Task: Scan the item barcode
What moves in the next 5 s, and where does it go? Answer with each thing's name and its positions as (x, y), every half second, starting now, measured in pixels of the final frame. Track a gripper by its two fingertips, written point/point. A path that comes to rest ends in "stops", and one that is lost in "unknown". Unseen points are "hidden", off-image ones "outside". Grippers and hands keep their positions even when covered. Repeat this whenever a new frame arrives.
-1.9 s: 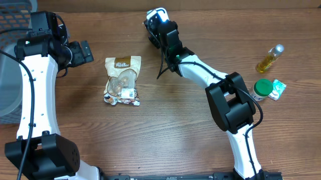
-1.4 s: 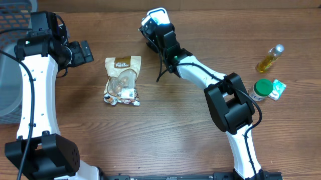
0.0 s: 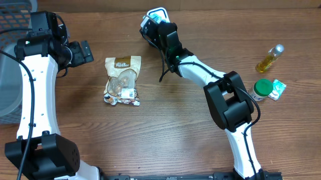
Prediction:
teal flat packet: (158, 21) hidden hidden (198, 73) (205, 81) (205, 84) (213, 87) (230, 91) (230, 89) (232, 90) (233, 89)
robot's right gripper: (156, 26)/(156, 25) (156, 28)/(157, 28) (172, 30)/(172, 30) (201, 72)/(201, 72) (205, 68)/(218, 68) (189, 75)/(196, 75) (201, 86)/(209, 86) (214, 91)/(224, 91) (202, 80)/(211, 82) (207, 95)/(218, 96) (202, 91)/(214, 93)

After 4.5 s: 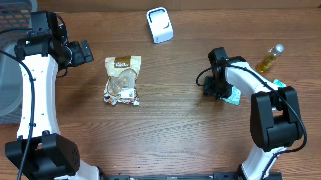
cream and brown snack pouch: (122, 81) (122, 81) (122, 81) (122, 81) (122, 81) (122, 81) (122, 81) (122, 81) (122, 81) (123, 81) (131, 85)
robot's left gripper: (65, 65)/(90, 56) (65, 65)/(90, 56) (66, 65)/(90, 56) (65, 65)/(90, 56) (66, 65)/(90, 56) (65, 65)/(90, 56) (65, 65)/(90, 56) (77, 62)/(90, 56) (97, 78)/(97, 78) (105, 74)/(105, 73) (118, 75)/(118, 75)
robot's right gripper: (207, 95)/(218, 96) (202, 91)/(214, 93) (144, 78)/(157, 78) (121, 98)/(141, 91) (122, 96)/(143, 90) (122, 96)/(143, 90) (133, 84)/(154, 81) (144, 77)/(166, 76) (154, 78)/(175, 78) (167, 74)/(188, 77) (166, 74)/(187, 76)

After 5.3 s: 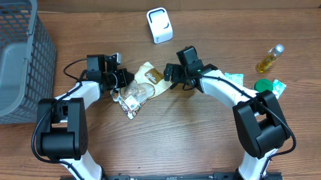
cream and brown snack pouch: (141, 90) (141, 91) (141, 91) (142, 91) (143, 92) (145, 97) (146, 98) (146, 98) (144, 95) (142, 91) (149, 91)
robot's left gripper: (134, 76)/(134, 76) (130, 77)/(130, 77) (121, 94)/(121, 94) (129, 88)/(129, 88) (128, 83)/(128, 83) (136, 85)/(136, 85) (131, 93)/(133, 93) (129, 102)/(129, 102) (128, 104)/(128, 104) (124, 100)/(125, 100) (123, 95)/(124, 95)
robot's right gripper: (166, 74)/(187, 76) (166, 73)/(187, 76) (163, 68)/(183, 69) (157, 74)/(176, 72) (158, 74)/(178, 72) (161, 77)/(181, 76) (160, 81)/(178, 78) (159, 83)/(176, 80) (155, 91)/(169, 89) (148, 94)/(162, 91) (163, 85)/(178, 85)

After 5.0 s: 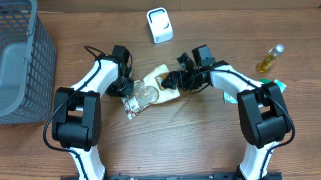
cream and brown snack pouch: (149, 91) (150, 92) (151, 92) (152, 88) (151, 87) (150, 85) (150, 82) (151, 82) (153, 84) (155, 84) (156, 83)
robot's left gripper: (123, 95)/(124, 95) (128, 87)/(132, 88) (131, 93)/(133, 94) (131, 92)/(134, 92) (130, 91)/(133, 92) (130, 91)/(133, 92) (129, 85)/(132, 85) (130, 83)/(132, 83) (132, 84)/(134, 85) (132, 87)/(135, 88) (133, 90)/(134, 90)
robot's right gripper: (163, 85)/(178, 85) (163, 78)/(177, 77) (159, 82)/(174, 81) (155, 86)/(170, 83) (148, 85)/(160, 82) (155, 80)/(165, 79) (155, 80)/(165, 79) (157, 76)/(166, 74) (166, 86)/(167, 86) (159, 77)/(170, 75) (163, 79)/(166, 79)

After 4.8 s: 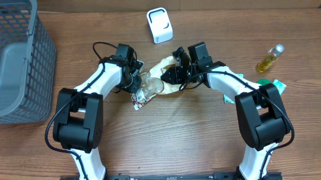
cream and brown snack pouch: (156, 83) (155, 82) (152, 92) (153, 99) (163, 98) (165, 98) (157, 99) (149, 103) (150, 106) stops
robot's left gripper: (132, 87)/(135, 88) (130, 86)/(130, 86) (120, 79)/(122, 79) (125, 93)/(127, 93) (125, 100)/(127, 99) (127, 104)/(134, 103) (134, 102)/(142, 100) (140, 107)/(146, 105) (138, 109)/(143, 107) (138, 110)/(143, 109) (129, 102)/(138, 102)
robot's right gripper: (163, 79)/(168, 78) (163, 76)/(163, 76) (163, 83)/(163, 83) (157, 97)/(171, 98) (164, 91)/(185, 90) (168, 89)/(190, 85) (156, 85)/(177, 87) (148, 85)/(170, 89) (165, 87)/(188, 87) (150, 95)/(171, 91) (154, 96)/(174, 94)

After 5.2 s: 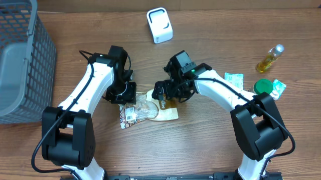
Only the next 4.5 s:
cream and brown snack pouch: (148, 107) (148, 107) (148, 107) (145, 106) (143, 104) (141, 92) (140, 60) (145, 20) (150, 7) (152, 6)
robot's left gripper: (125, 103)/(134, 103) (125, 110)/(134, 110) (126, 111)/(134, 110) (126, 111)/(134, 110) (128, 109)/(129, 109) (105, 81)/(126, 76) (74, 78)/(97, 70) (71, 78)/(94, 70) stops
robot's right gripper: (154, 97)/(173, 95) (153, 100)/(172, 99) (150, 102)/(165, 103) (144, 104)/(153, 104) (148, 102)/(148, 102) (145, 91)/(145, 91) (145, 54)/(145, 54) (151, 23)/(151, 23) (153, 10)/(153, 10) (153, 13)/(153, 13)

